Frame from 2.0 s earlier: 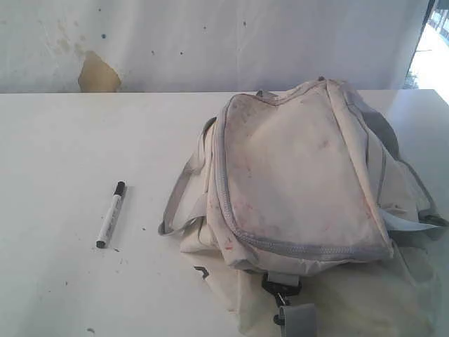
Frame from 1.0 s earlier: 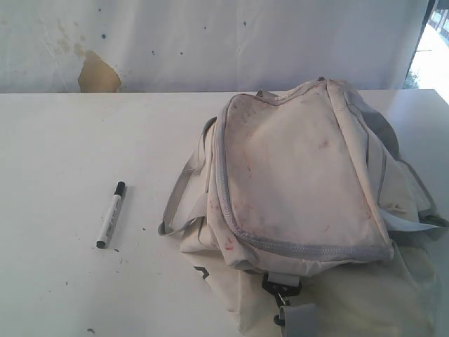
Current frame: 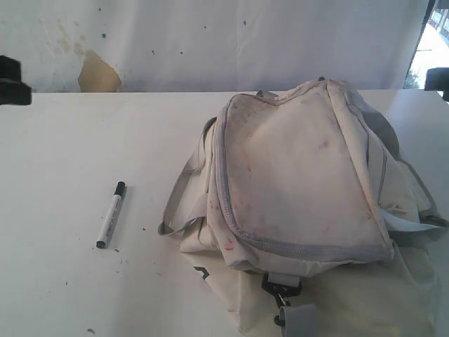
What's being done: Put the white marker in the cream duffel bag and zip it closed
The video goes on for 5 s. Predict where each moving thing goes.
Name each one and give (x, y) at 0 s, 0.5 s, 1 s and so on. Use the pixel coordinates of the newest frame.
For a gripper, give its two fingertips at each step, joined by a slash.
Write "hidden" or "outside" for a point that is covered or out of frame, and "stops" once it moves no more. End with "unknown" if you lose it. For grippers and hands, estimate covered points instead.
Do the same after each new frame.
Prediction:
cream duffel bag: (307, 206) (307, 206) (307, 206) (307, 206) (307, 206) (307, 207) (307, 209) (307, 209) (304, 210) (286, 210) (278, 214)
robot's left gripper: outside/(34, 96) (83, 64)/(121, 53) (150, 74)/(184, 61) (187, 86)/(218, 73) (203, 104)/(240, 93) (211, 103)/(244, 90) (207, 112)/(234, 106) (208, 108)/(239, 95) (220, 110)/(248, 99) (210, 112)/(211, 110) (193, 123)/(202, 119)
robot's right gripper: (444, 89)/outside (384, 86)/(413, 92) (356, 99)/(381, 106) (348, 95)/(373, 101) (339, 102)/(370, 110) (326, 83)/(357, 89) (319, 106)/(349, 111) (332, 109)/(334, 109) (330, 106)/(331, 106) (323, 100)/(324, 99) (312, 84)/(334, 88)

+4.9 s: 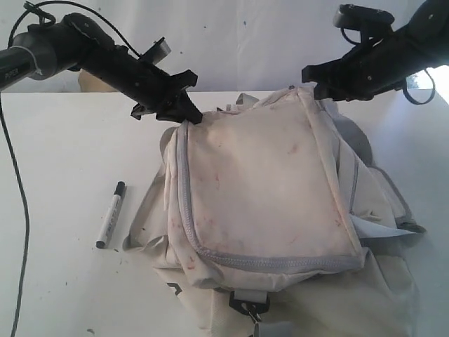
cream duffel bag: (278, 213) (279, 214) (279, 215) (279, 216) (279, 216) (278, 215) (270, 227) (262, 224) (261, 223) (259, 223) (247, 222)
robot's left gripper: (198, 122)/(202, 120) (197, 115)/(219, 101) (185, 102)/(206, 89) (174, 108)/(197, 100) (170, 108)/(194, 101) (169, 109)/(192, 103) (169, 108)/(192, 104) (178, 97)/(197, 100) (214, 77)/(223, 91) (204, 83)/(209, 100) (205, 88)/(207, 99)
robot's right gripper: (313, 93)/(332, 95) (304, 68)/(323, 72) (278, 68)/(296, 70) (281, 89)/(297, 89) (291, 98)/(292, 98) (290, 71)/(292, 70) (271, 100)/(271, 99) (257, 80)/(257, 79) (256, 81)/(256, 80) (253, 79)/(253, 78) (237, 71)/(237, 70)

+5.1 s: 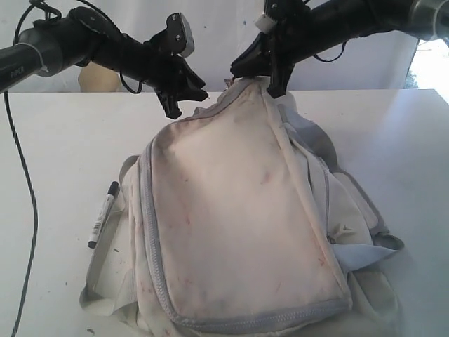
cream duffel bag: (243, 222) (241, 225) (239, 225) (236, 225) (234, 224) (234, 225) (234, 225) (235, 226) (235, 227) (257, 215) (274, 207)
white marker with black cap: (103, 215) (98, 215) (97, 215) (96, 215) (95, 215) (95, 215) (94, 215) (94, 215) (95, 215) (98, 215) (99, 215)
robot's left gripper: (205, 86)/(207, 98) (210, 75)/(213, 87) (216, 83)/(218, 99) (215, 83)/(217, 97) (211, 83)/(213, 89) (207, 83)/(209, 88) (208, 89)/(209, 90) (208, 89)/(208, 90) (203, 98)/(204, 99) (178, 105)/(179, 105) (165, 94)/(165, 95)
robot's right gripper: (231, 73)/(231, 72) (226, 82)/(226, 81) (220, 81)/(220, 80) (212, 81)/(212, 80) (213, 76)/(213, 75) (208, 78)/(224, 68) (233, 84)/(259, 90) (236, 96)/(257, 100) (247, 103)/(248, 103) (276, 92)/(277, 92) (304, 86)/(305, 86)

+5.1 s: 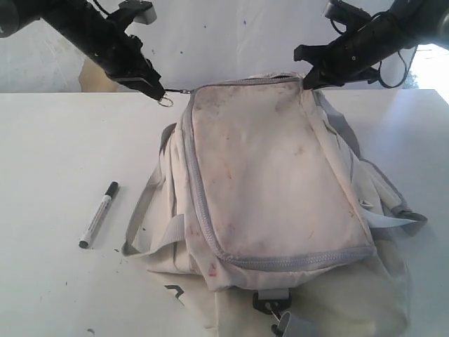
cream duffel bag: (277, 206) (284, 202) (291, 199) (295, 200) stops
robot's left gripper: (161, 96)/(162, 96) (168, 95)/(169, 95) (182, 119)/(182, 119) (188, 115)/(188, 115) (187, 115)/(188, 115) (187, 115)/(188, 115) (188, 115)/(188, 115) (188, 119)/(189, 119) (204, 108)/(204, 108) (209, 107)/(209, 107) (203, 114)/(203, 114)
robot's right gripper: (306, 86)/(307, 86) (315, 79)/(316, 79) (317, 79)/(318, 79) (314, 82)/(322, 86) (298, 62)/(317, 71) (224, 67)/(244, 76) (210, 66)/(230, 73) (206, 78)/(226, 86) (207, 74)/(227, 83) (202, 76)/(225, 85) (208, 88)/(218, 93)

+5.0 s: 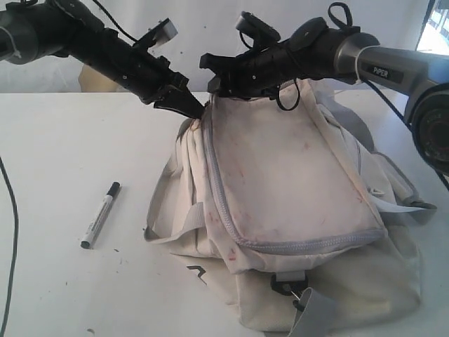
robot's left gripper: (203, 114)/(203, 114) (200, 117)/(200, 117) (208, 122)/(208, 122) (204, 125)/(205, 125) (204, 125)/(204, 125) (198, 140)/(198, 140) (171, 183)/(172, 183) (146, 202)/(170, 209) (95, 177)/(132, 188) (94, 187)/(134, 194) (94, 205)/(120, 205)
robot's right gripper: (208, 88)/(218, 93) (212, 90)/(213, 91) (198, 88)/(222, 99) (206, 101)/(214, 105) (214, 102)/(214, 102) (222, 88)/(223, 88) (221, 88)/(222, 89) (218, 95)/(219, 95) (218, 106)/(219, 106) (238, 106)/(238, 106) (252, 103)/(253, 103)

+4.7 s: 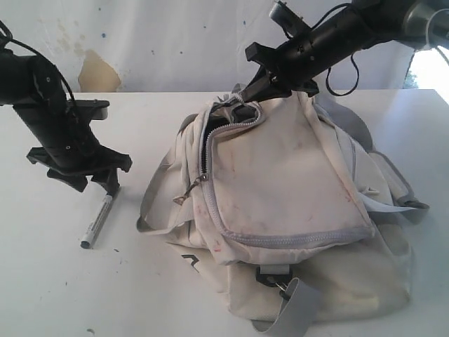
white marker with black cap: (100, 215) (99, 215) (98, 215) (103, 206) (130, 167) (179, 107) (201, 101) (218, 96) hidden hidden hidden
robot's left gripper: (86, 190)/(120, 193) (95, 205)/(120, 205) (104, 206)/(112, 206) (107, 197)/(115, 198) (141, 154)/(148, 153) (184, 94)/(190, 92) (208, 80)/(213, 78) (225, 82)/(230, 82) (221, 104)/(236, 103) (197, 98)/(216, 100) (128, 110)/(162, 121)
robot's right gripper: (243, 101)/(244, 101) (252, 103)/(253, 103) (253, 103)/(253, 103) (253, 104)/(253, 104) (255, 107)/(256, 107) (255, 107)/(256, 107) (256, 107)/(256, 107) (256, 107)/(256, 107) (256, 107)/(256, 107) (256, 107)/(256, 107) (234, 86)/(235, 87)

